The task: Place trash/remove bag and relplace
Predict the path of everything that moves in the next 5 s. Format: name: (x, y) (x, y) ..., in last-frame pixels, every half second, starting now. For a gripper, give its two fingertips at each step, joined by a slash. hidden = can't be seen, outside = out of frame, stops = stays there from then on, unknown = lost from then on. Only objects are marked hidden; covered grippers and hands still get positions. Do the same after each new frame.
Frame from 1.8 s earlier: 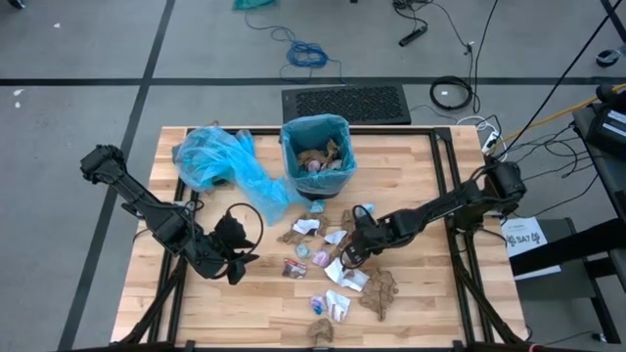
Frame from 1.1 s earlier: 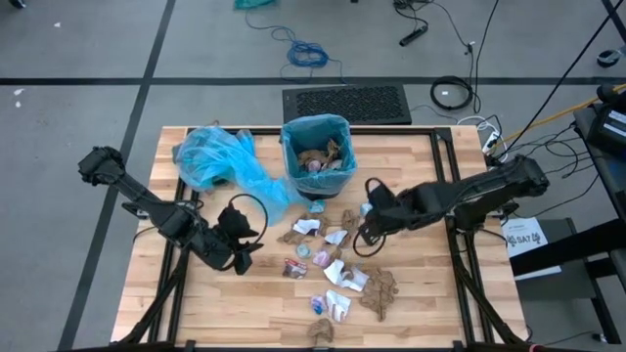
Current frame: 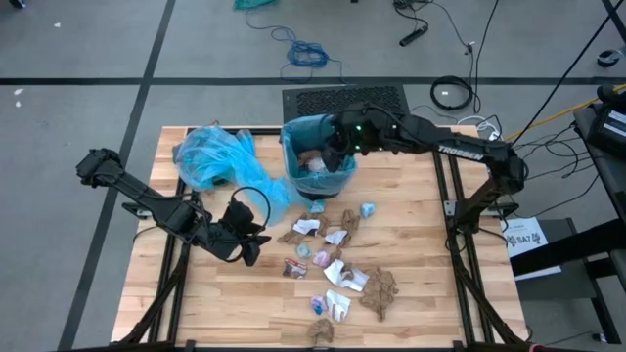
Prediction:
small crumpled blue wrapper: (367, 209) (367, 209) (367, 209) (367, 209) (367, 209) (365, 204) (357, 179) (330, 165) (311, 158) hidden hidden
robot's right gripper: (320, 145)/(324, 141) (364, 150)/(372, 142) (381, 197)/(389, 189) (367, 216)/(371, 206) (365, 214)/(366, 212) (372, 212)/(372, 212) (365, 188)/(365, 188) (321, 143)/(322, 143) (313, 153)/(318, 148) (314, 151)/(319, 144) (334, 163)/(339, 156)

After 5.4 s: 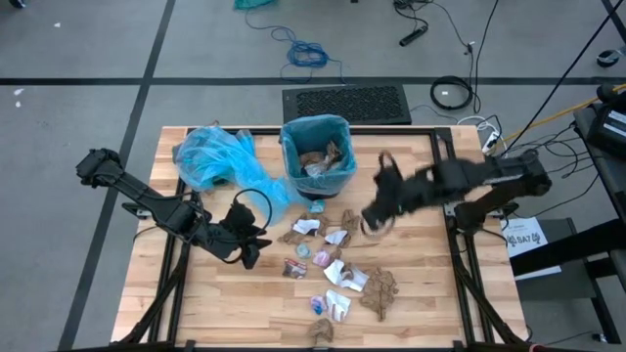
large crumpled brown paper: (379, 291) (379, 291) (379, 291) (376, 292) (369, 246) (363, 199) (333, 159) (313, 152) stops
robot's left gripper: (267, 233)/(272, 242) (271, 244)/(275, 253) (268, 254)/(270, 263) (268, 253)/(270, 263) (269, 250)/(272, 260) (273, 236)/(277, 244) (276, 217)/(282, 224) (276, 213)/(282, 220) (276, 212)/(282, 219) (279, 230)/(283, 240) (290, 241)/(291, 253)
robot's right gripper: (369, 213)/(376, 208) (385, 281)/(395, 279) (383, 291)/(389, 289) (375, 296)/(379, 295) (393, 279)/(393, 279) (386, 201)/(386, 201) (332, 133)/(332, 132) (318, 139)/(322, 133) (336, 139)/(342, 133) (379, 179)/(387, 174) (396, 252)/(404, 249)

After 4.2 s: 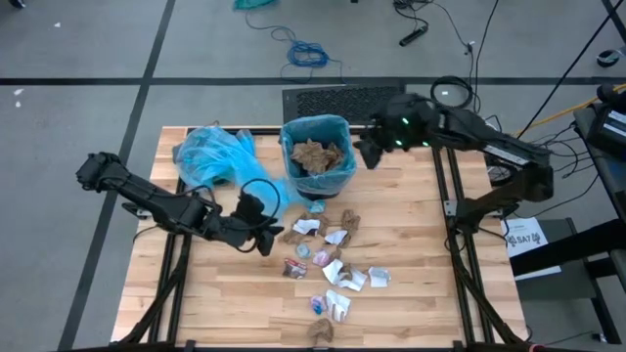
white and black packet: (306, 226) (306, 226) (306, 226) hidden hidden hidden hidden hidden (299, 152) (314, 132) (312, 146)
small brown paper wad: (316, 222) (316, 222) (316, 222) hidden hidden hidden hidden hidden (295, 215) stops
robot's left gripper: (278, 221)/(284, 228) (280, 233)/(283, 243) (298, 241)/(298, 254) (314, 227)/(315, 239) (314, 222)/(315, 233) (310, 232)/(311, 242) (310, 240)/(310, 241) (302, 209)/(302, 209) (309, 160)/(309, 160) (319, 131)/(320, 135) (312, 128)/(315, 135)
robot's right gripper: (354, 145)/(360, 139) (385, 213)/(393, 209) (405, 261)/(412, 259) (422, 251)/(430, 246) (418, 247)/(423, 242) (415, 237)/(420, 232) (413, 232)/(417, 227) (409, 227)/(414, 221) (397, 220)/(402, 215) (394, 214)/(400, 211) (394, 208)/(400, 205)

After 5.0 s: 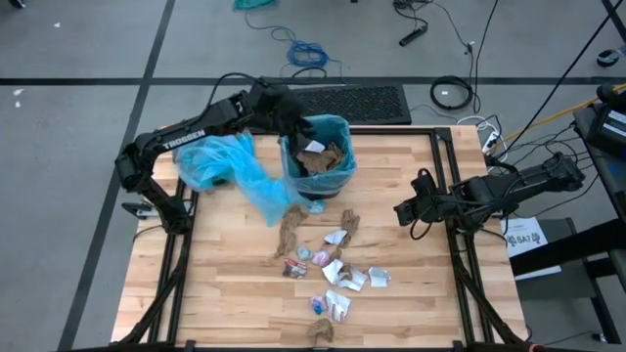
long brown paper scrap: (287, 239) (287, 239) (287, 239) (287, 239) hidden (285, 202) (292, 147) (314, 129) (319, 154) stops
robot's left gripper: (312, 128)/(315, 135) (302, 178)/(306, 186) (281, 236)/(288, 240) (279, 245)/(286, 248) (289, 249)/(289, 249) (283, 213)/(283, 213) (294, 153)/(294, 153) (314, 131)/(316, 134) (311, 130)/(314, 134) (281, 144)/(285, 148) (278, 209)/(284, 212)
robot's right gripper: (394, 208)/(400, 205) (397, 221)/(402, 216) (397, 226)/(401, 220) (393, 228)/(397, 222) (394, 230)/(397, 224) (390, 223)/(394, 217) (385, 210)/(390, 205) (384, 200)/(390, 197) (384, 194)/(390, 192) (384, 196)/(390, 193) (384, 203)/(389, 199)

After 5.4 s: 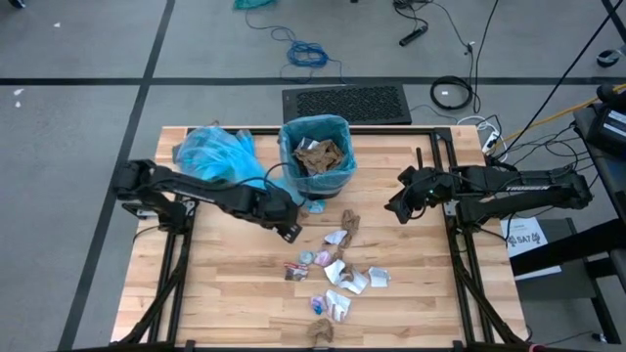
small brown paper wad: (295, 215) hidden hidden hidden hidden hidden hidden hidden (293, 153) (308, 140) (315, 127)
robot's left gripper: (281, 217)/(290, 224) (291, 213)/(299, 221) (293, 220)/(301, 228) (294, 222)/(302, 230) (294, 223)/(302, 230) (294, 223)/(302, 230) (294, 223)/(302, 230) (298, 232)/(298, 232) (301, 176)/(301, 176) (309, 141)/(309, 142) (317, 133)/(320, 137)

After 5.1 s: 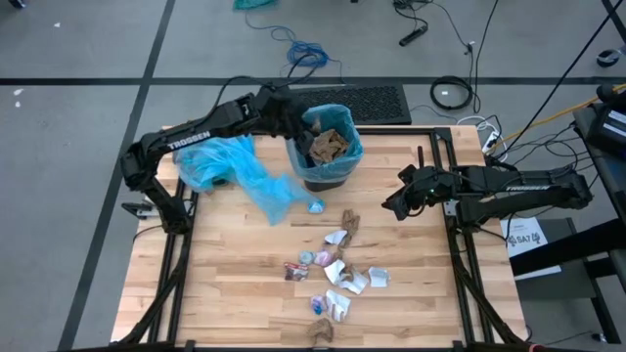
small brown paper wad: (314, 126) hidden hidden hidden hidden hidden (303, 121) (312, 117) (311, 120) (312, 128) (314, 140)
robot's left gripper: (315, 130)/(319, 135) (310, 139)/(314, 145) (314, 135)/(318, 141) (310, 132)/(313, 140) (295, 140)/(299, 147) (288, 140)/(293, 147) (313, 117)/(317, 124) (312, 116)/(316, 124) (311, 121)/(315, 128) (310, 122)/(314, 130) (309, 126)/(312, 134)
robot's right gripper: (381, 204)/(386, 201) (381, 204)/(386, 201) (381, 204)/(386, 201) (381, 204)/(386, 201) (381, 200)/(386, 197) (381, 201)/(386, 198) (381, 201)/(386, 197) (373, 194)/(377, 191) (361, 157)/(361, 157) (316, 130)/(316, 130) (317, 124)/(317, 124)

